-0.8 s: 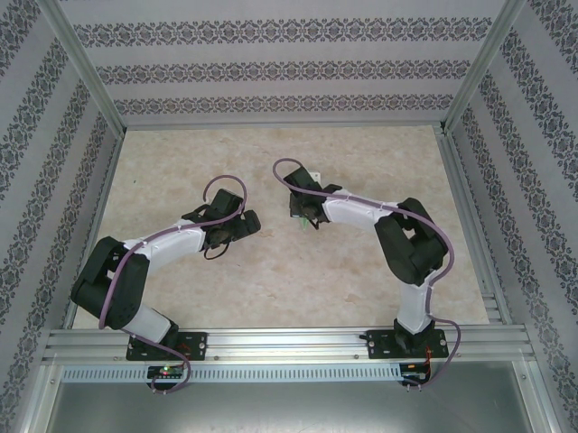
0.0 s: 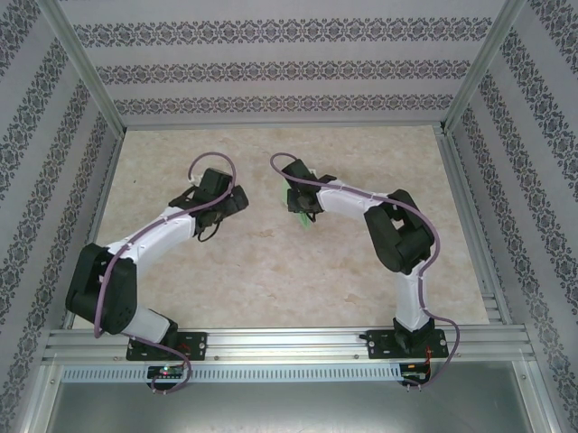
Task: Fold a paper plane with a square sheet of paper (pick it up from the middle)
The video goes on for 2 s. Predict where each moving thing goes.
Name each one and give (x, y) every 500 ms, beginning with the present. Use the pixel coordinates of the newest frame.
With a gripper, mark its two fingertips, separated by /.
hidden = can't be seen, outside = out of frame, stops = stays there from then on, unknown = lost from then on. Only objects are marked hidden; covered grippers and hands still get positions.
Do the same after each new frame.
robot's left gripper: (209, 213)/(238, 199) (154, 200)/(185, 185) (149, 218)/(182, 210) (168, 202)/(199, 201) (173, 201)/(203, 202)
robot's right gripper: (295, 204)/(306, 204) (328, 160)/(362, 166) (391, 201)/(424, 207) (387, 187)/(419, 192) (384, 187)/(416, 191)

